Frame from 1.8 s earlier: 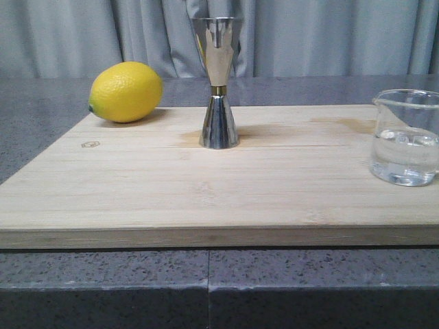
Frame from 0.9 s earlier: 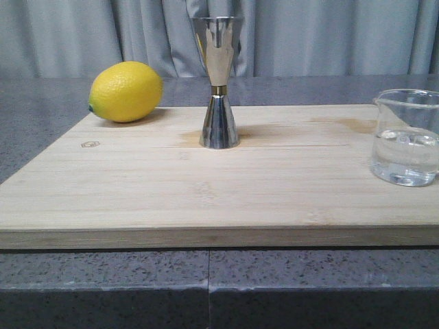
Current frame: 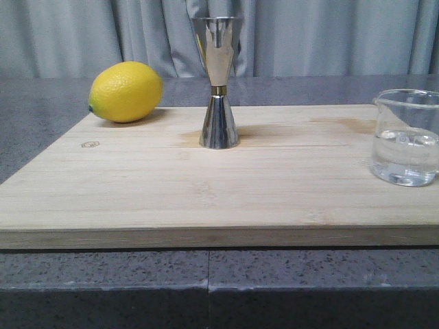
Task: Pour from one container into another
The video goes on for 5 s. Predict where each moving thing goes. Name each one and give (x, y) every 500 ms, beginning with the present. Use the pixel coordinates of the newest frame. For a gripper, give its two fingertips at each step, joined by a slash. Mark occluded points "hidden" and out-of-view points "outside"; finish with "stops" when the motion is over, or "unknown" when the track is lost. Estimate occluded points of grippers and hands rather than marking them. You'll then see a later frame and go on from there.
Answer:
robot's left gripper: outside outside outside outside outside outside outside (70, 24)/(68, 10) (89, 55)/(92, 47) (136, 18)/(142, 15) (183, 98)/(191, 106)

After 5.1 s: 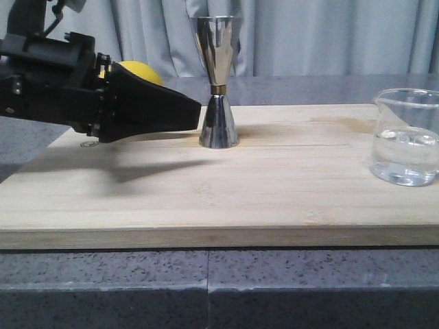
steel double-cone jigger: (219, 82) (219, 82) (219, 82) (219, 82) (219, 82) (219, 79) (219, 73) (220, 66) stops
robot's left gripper: (187, 109)/(196, 118) (211, 82)/(221, 91) (225, 98)/(235, 108) (243, 81)/(254, 91) (244, 82)/(253, 90) (246, 83)/(250, 88) (246, 83)/(250, 86) (249, 70)/(252, 73) stops
robot's right gripper: outside outside outside outside outside outside outside outside outside outside (412, 65)/outside

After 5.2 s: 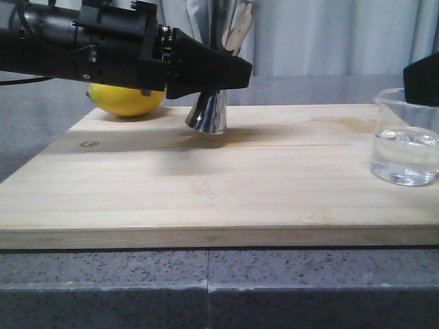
small clear glass beaker: (407, 137) (407, 137) (407, 137) (407, 137) (407, 137) (407, 137) (407, 137) (406, 137) (404, 130) (391, 96) (374, 47)
robot's right gripper: (410, 83)/outside (393, 114)/outside (352, 143)/(412, 127) (330, 148)/(390, 131) (331, 151)/(390, 134) (331, 155)/(390, 139) (347, 147)/(407, 132) (356, 144)/(392, 134) (357, 144)/(391, 134) (350, 100)/(385, 96) (335, 63)/(367, 55)

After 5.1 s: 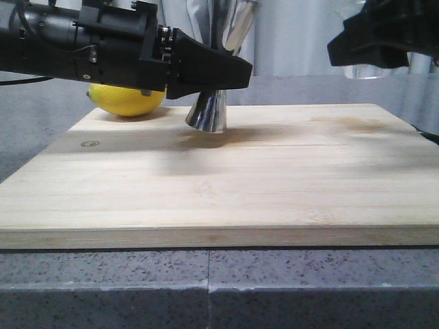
small clear glass beaker: (370, 37) hidden hidden (287, 0) (290, 0) (294, 0) (295, 0) (296, 0) hidden hidden hidden
robot's right gripper: (332, 51)/(364, 43) outside outside outside outside outside (267, 2)/outside (272, 2)/outside (274, 0)/outside (272, 9)/outside (274, 7)/outside

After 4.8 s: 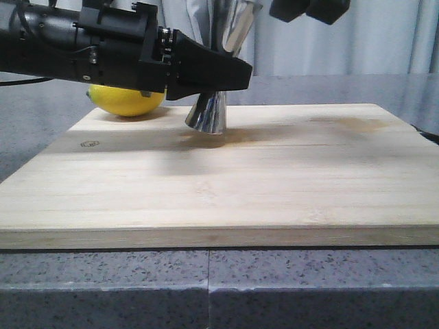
robot's right gripper: (273, 9)/outside (272, 4)/outside (265, 7)/outside (268, 5)/outside (270, 2)/outside outside outside outside outside outside outside

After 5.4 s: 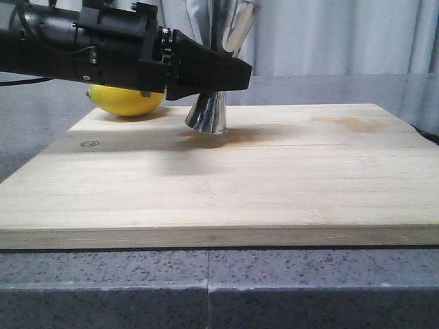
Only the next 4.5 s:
steel double-cone jigger: (221, 66) (221, 66) (221, 66) (221, 66) (221, 66) (221, 66) (221, 66) (221, 70) (221, 73) (222, 76)
small clear glass beaker: hidden (402, 17) (385, 71) (375, 91) (370, 101) stops
robot's left gripper: (249, 73)/(252, 76) (249, 73)/(252, 76) (249, 73)/(252, 76) (249, 73)/(252, 76) (249, 73)/(252, 76) (249, 73)/(252, 76) (249, 73)/(252, 76) (249, 73)/(252, 76) (249, 73)/(252, 76) (250, 88)/(253, 92)
robot's right gripper: outside (372, 26)/(406, 20) (352, 80)/(385, 78) (340, 106)/(371, 104) (330, 100)/(379, 96) (356, 24)/(412, 22) outside stops

